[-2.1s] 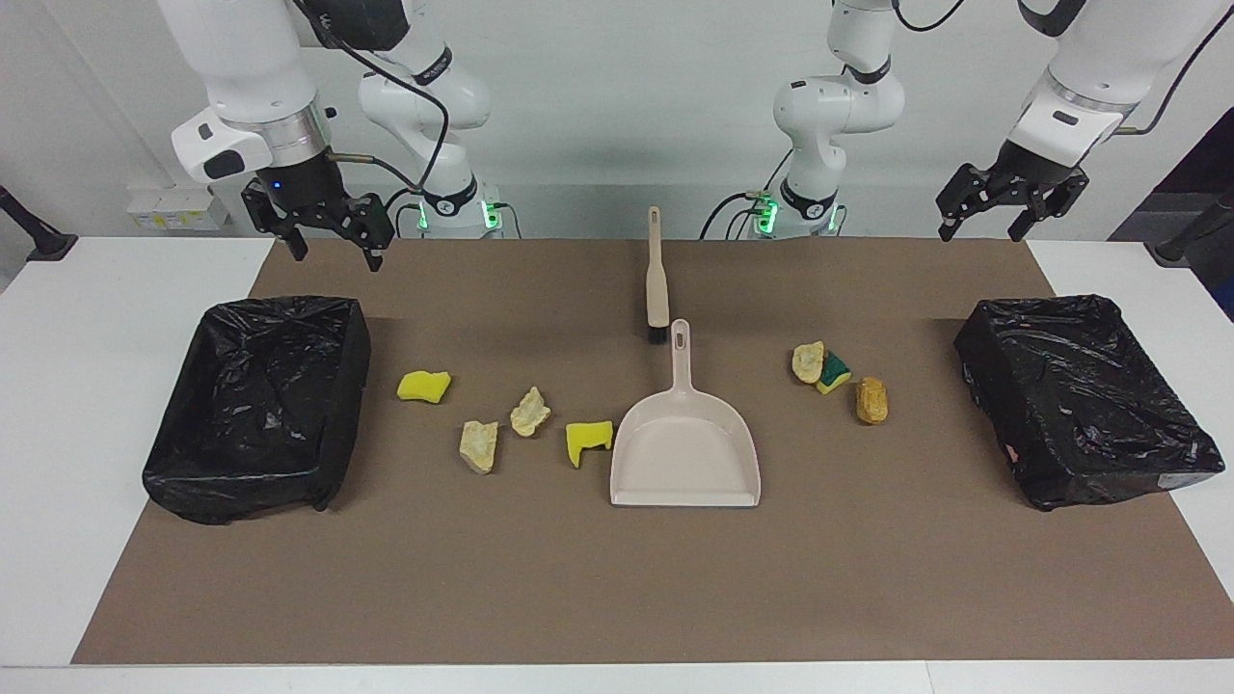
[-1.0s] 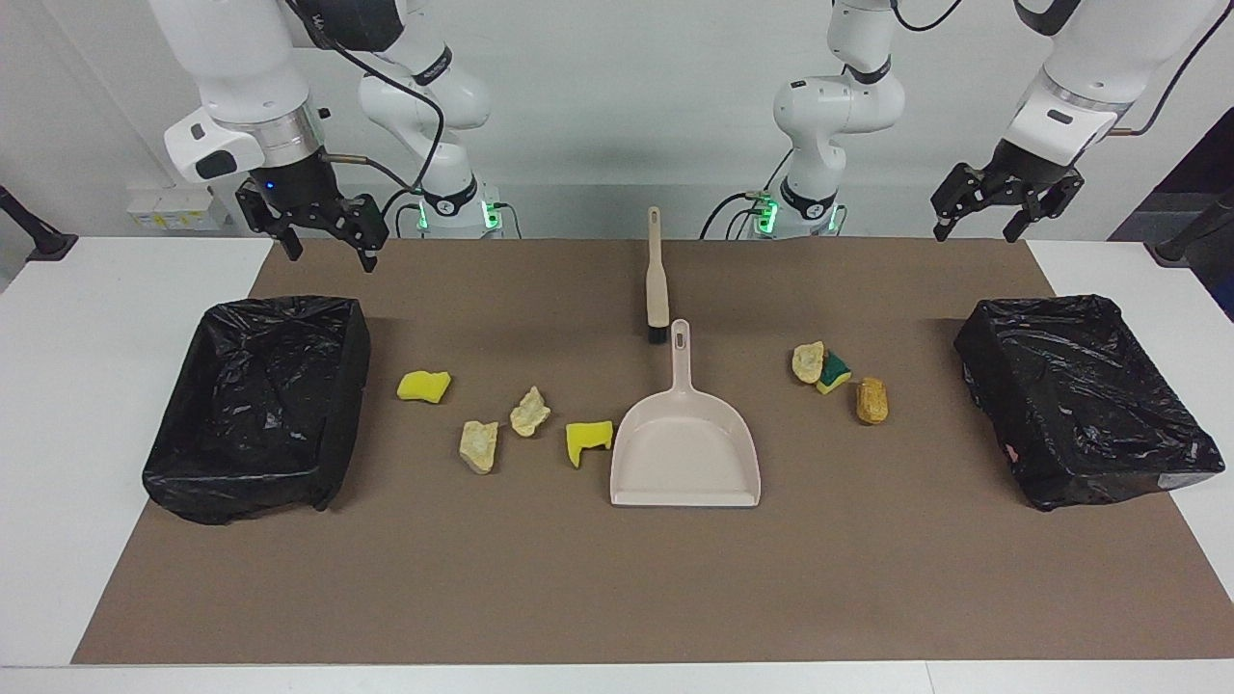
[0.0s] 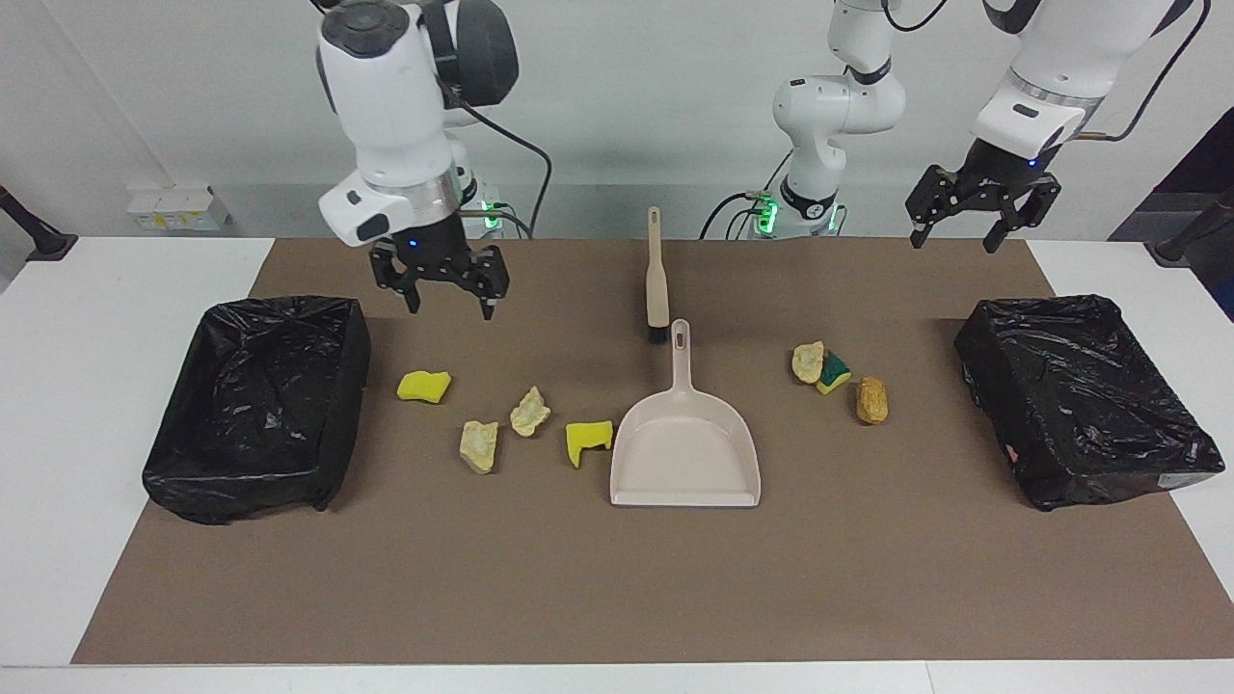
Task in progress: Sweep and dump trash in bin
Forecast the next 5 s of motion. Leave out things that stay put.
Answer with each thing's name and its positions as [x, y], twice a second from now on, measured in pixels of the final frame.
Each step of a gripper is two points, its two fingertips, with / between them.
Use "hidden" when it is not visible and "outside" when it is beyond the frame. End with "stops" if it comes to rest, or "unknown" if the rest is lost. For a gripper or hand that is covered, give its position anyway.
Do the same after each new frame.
beige dustpan: [684, 438] [684, 438] [684, 438] [684, 438] [684, 438] [686, 441] [699, 450] [691, 456] [655, 443] [616, 428] [603, 418]
notched yellow sponge piece: [588, 440] [588, 440] [588, 440] [588, 440] [588, 440] [588, 440] [588, 440] [588, 440] [570, 438] [550, 436] [540, 436]
robot's left gripper: [922, 242]/[990, 246] [905, 263]/[972, 267] [848, 235]/[909, 239] [827, 194]/[883, 199] [806, 188]/[860, 195] [788, 193]/[842, 203] [766, 199]/[819, 210] [742, 207]/[793, 217] [662, 237]/[710, 244] [633, 250]/[678, 252] [630, 247]/[674, 247]
robot's right gripper: [415, 308]/[482, 314] [574, 356]/[636, 362] [651, 363]/[708, 364] [672, 370]/[717, 369] [667, 370]/[701, 370] [674, 371]/[691, 371] [660, 380]/[677, 376] [626, 405]/[638, 394] [601, 420]/[607, 405] [545, 421]/[547, 405] [530, 415]/[531, 398]

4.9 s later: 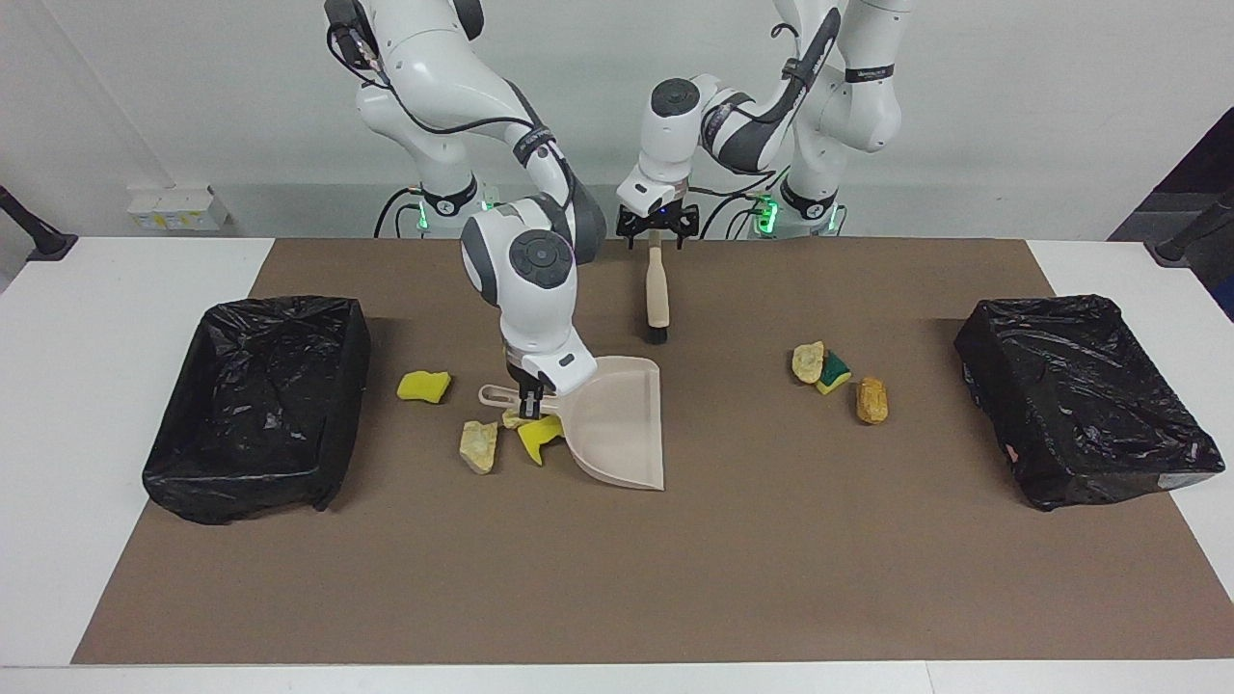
beige dustpan: [602, 418] [613, 416] [628, 413] [638, 411] stops
beige hand brush: [656, 281] [656, 281] [659, 283] [682, 285] [776, 294] [892, 333] [903, 359] [854, 362] [784, 360] [748, 360] [760, 344]
green and yellow sponge piece: [833, 372] [833, 372] [833, 372] [833, 372] [833, 372] [833, 372] [832, 372] [815, 370] [744, 361] [708, 357] [701, 357]
rounded pale bread chunk: [808, 360] [808, 360] [808, 360] [808, 360] [808, 360] [808, 360] [808, 360] [800, 358] [757, 343] [731, 339] [723, 341]
golden brown nugget: [872, 399] [872, 399] [872, 399] [872, 399] [872, 399] [872, 399] [867, 398] [834, 396] [759, 401] [718, 403] [709, 402]
robot's left gripper: [630, 247]/[674, 247] [640, 251]/[666, 251] [647, 252]/[659, 252] [673, 250]/[685, 250] [769, 250]/[783, 251] [882, 290]/[896, 290] [895, 322]/[908, 322] [845, 326]/[858, 326] [770, 325]/[783, 325] [725, 322]/[738, 323] [749, 310]/[762, 308]
robot's right gripper: [529, 415]/[531, 399] [539, 416]/[540, 400] [555, 412]/[556, 396] [565, 412]/[565, 396] stops

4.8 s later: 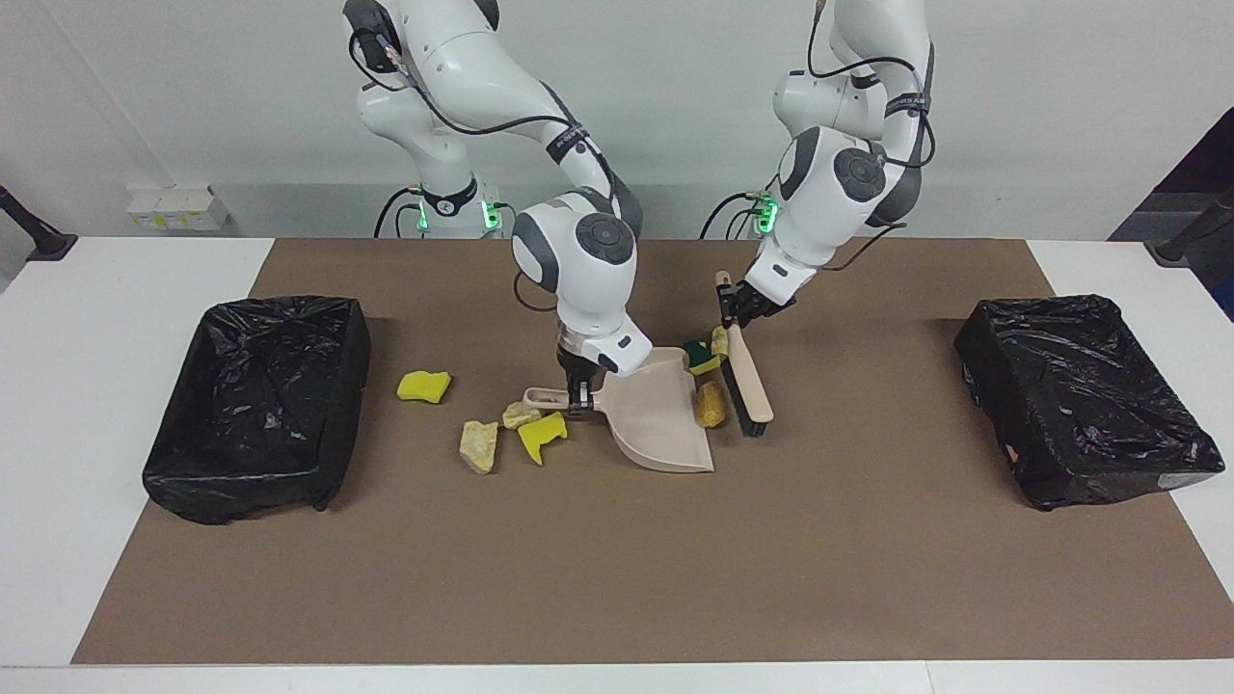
beige hand brush: [742, 362] [782, 321] [751, 322] [717, 328] [695, 333] [715, 339] [738, 359] [709, 365] [681, 351] [692, 355] [681, 348]
green and yellow sponge piece: [702, 357] [700, 357] [688, 355] [666, 359] [639, 367] [634, 368] [634, 368] [630, 370] [611, 376] [610, 377] [598, 382]
rounded pale bread chunk: [721, 341] [725, 341] [713, 345] [691, 354] [665, 365] [661, 366] [661, 366] [655, 366] [638, 366] [638, 368] [626, 373]
golden brown nugget: [710, 403] [708, 401] [706, 401] [701, 404] [693, 410] [697, 408] [703, 398] [686, 394] [660, 388] [664, 393] [655, 397]
robot's left gripper: [727, 326]/[739, 326] [760, 282]/[772, 279] [731, 278]/[741, 274] [693, 301]/[704, 299] [672, 306]/[684, 304] [698, 291]/[711, 291] [735, 333]/[748, 332] [695, 322]/[708, 323] [673, 311]/[686, 312] [685, 317]/[698, 318] [673, 311]/[686, 311]

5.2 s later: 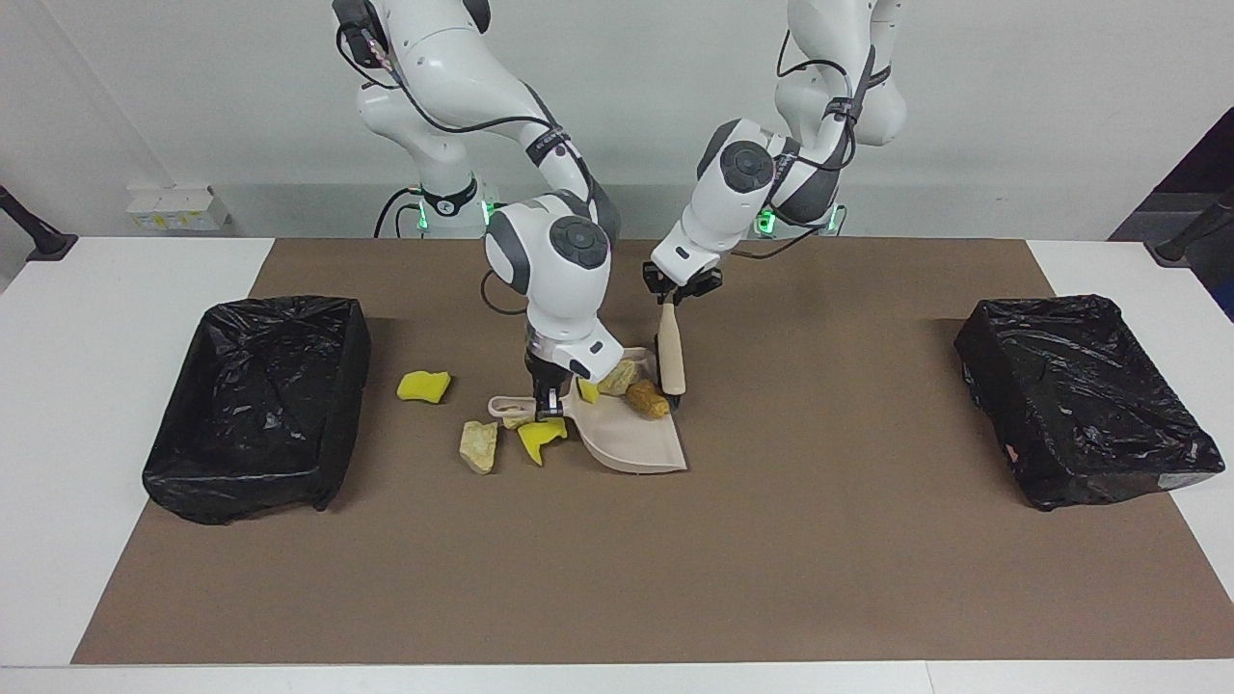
beige dustpan: [615, 411] [587, 399] [511, 382] [382, 369] [258, 361] [202, 361] [188, 366] [154, 358] [150, 355] [173, 361] [248, 374]
beige hand brush: [669, 341] [669, 326] [693, 285] [676, 293] [668, 304] [661, 309] stops
green and yellow sponge piece: [590, 386] [565, 376] [492, 357] [370, 346] [251, 334] [209, 333] [217, 341] [207, 341] [285, 360] [281, 357] hidden
rounded pale bread chunk: [617, 376] [594, 366] [524, 348] [408, 336] [292, 328] [246, 335] [249, 350] [250, 386] [256, 386] [256, 386] hidden
golden brown nugget: [648, 399] [625, 393] [557, 373] [433, 363] [308, 359] [273, 362] [302, 364] [320, 359] [322, 359] [322, 359] hidden
robot's left gripper: [660, 302]/[673, 303] [662, 285]/[676, 286] [686, 240]/[700, 241] [663, 252]/[676, 252] [655, 263]/[667, 263] [650, 271]/[662, 271] [643, 271]/[673, 271] [638, 272]/[683, 271] [696, 312]/[743, 307] [786, 311]/[838, 311] [901, 267]/[960, 270]
robot's right gripper: [540, 420]/[538, 404] [505, 413]/[504, 397] [421, 395]/[421, 378] [285, 378]/[289, 361] [154, 356]/[163, 339] [77, 345]/[87, 328] [80, 343]/[87, 326] [47, 329]/[51, 310] [51, 324]/[52, 303] [27, 313]/[29, 292] [122, 316]/[136, 301]

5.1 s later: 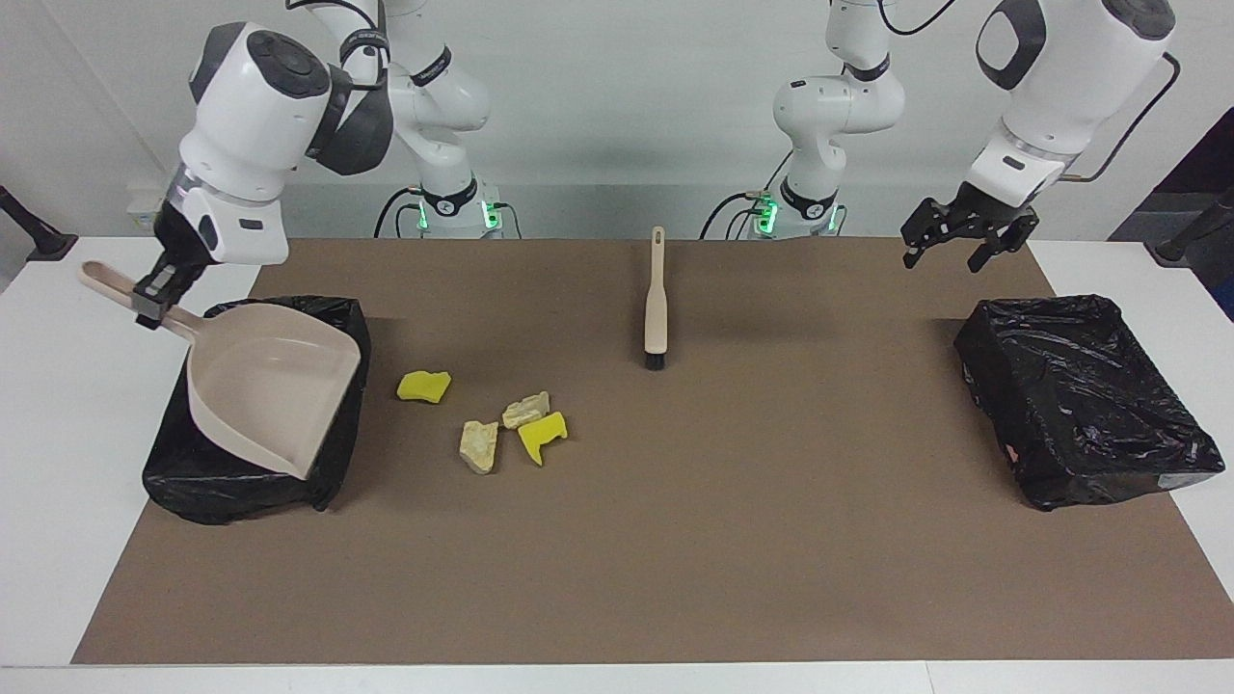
beige dustpan: [258, 376] [433, 425] [558, 482] [632, 489] [668, 479] stops
robot's left gripper: [913, 264]/[973, 267] [951, 250]/[1019, 252] [947, 256]/[1015, 259] stops
robot's right gripper: [147, 322]/[162, 308] [346, 358]/[365, 348] [502, 398]/[523, 393] [612, 413]/[631, 413] [659, 396]/[678, 396] [651, 396]/[678, 397] [604, 400]/[663, 405] [591, 320]/[652, 324] [605, 247]/[657, 255] [631, 259]/[679, 268] [630, 266]/[674, 275]

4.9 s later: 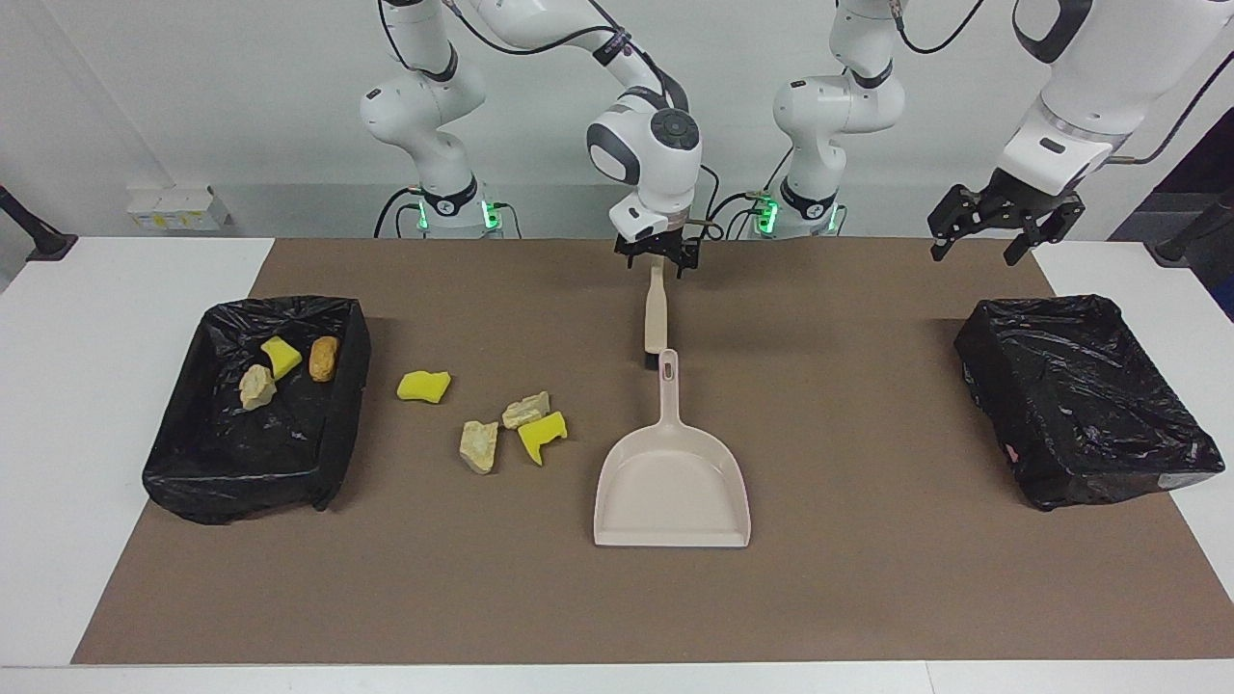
beige dustpan: [671, 474] [671, 474] [671, 474] [671, 474] [671, 474] [671, 474] [671, 474] [671, 474] [675, 476] [689, 481] [730, 459]
beige hand brush: [656, 305] [656, 305] [646, 303] [637, 305] [567, 301] [501, 311] [435, 322] [421, 341] [445, 379] [493, 419] [469, 417]
yellow sponge piece: [424, 386] [424, 386] [424, 386] [424, 386] [424, 386] [424, 386] [424, 386] [432, 388] [464, 407] [514, 450] [514, 462]
bread wedge with crust: [478, 445] [478, 445] [478, 445] [478, 445] [478, 445] [478, 445] [478, 445] [478, 445] [490, 454] [526, 481] [552, 497]
notched yellow sponge piece: [542, 436] [542, 436] [542, 436] [542, 436] [542, 436] [542, 436] [542, 436] [542, 436] [551, 437] [581, 439] [584, 440]
robot's left gripper: [942, 255]/[1010, 258] [943, 255]/[1010, 258] [942, 255]/[1010, 258] [943, 256]/[1010, 259] [884, 288]/[953, 291] [751, 332]/[814, 339] [649, 375]/[704, 377] [632, 374]/[682, 377] [655, 385]/[674, 386] [708, 383]/[727, 388] [793, 368]/[810, 378]
robot's right gripper: [634, 266]/[678, 276] [640, 260]/[675, 267] [651, 263]/[665, 265] [646, 265]/[659, 267] [588, 253]/[601, 258] [510, 272]/[522, 280] [458, 279]/[469, 287] [448, 295]/[459, 303] [468, 339]/[480, 346] [522, 371]/[535, 376] [476, 358]/[491, 360]

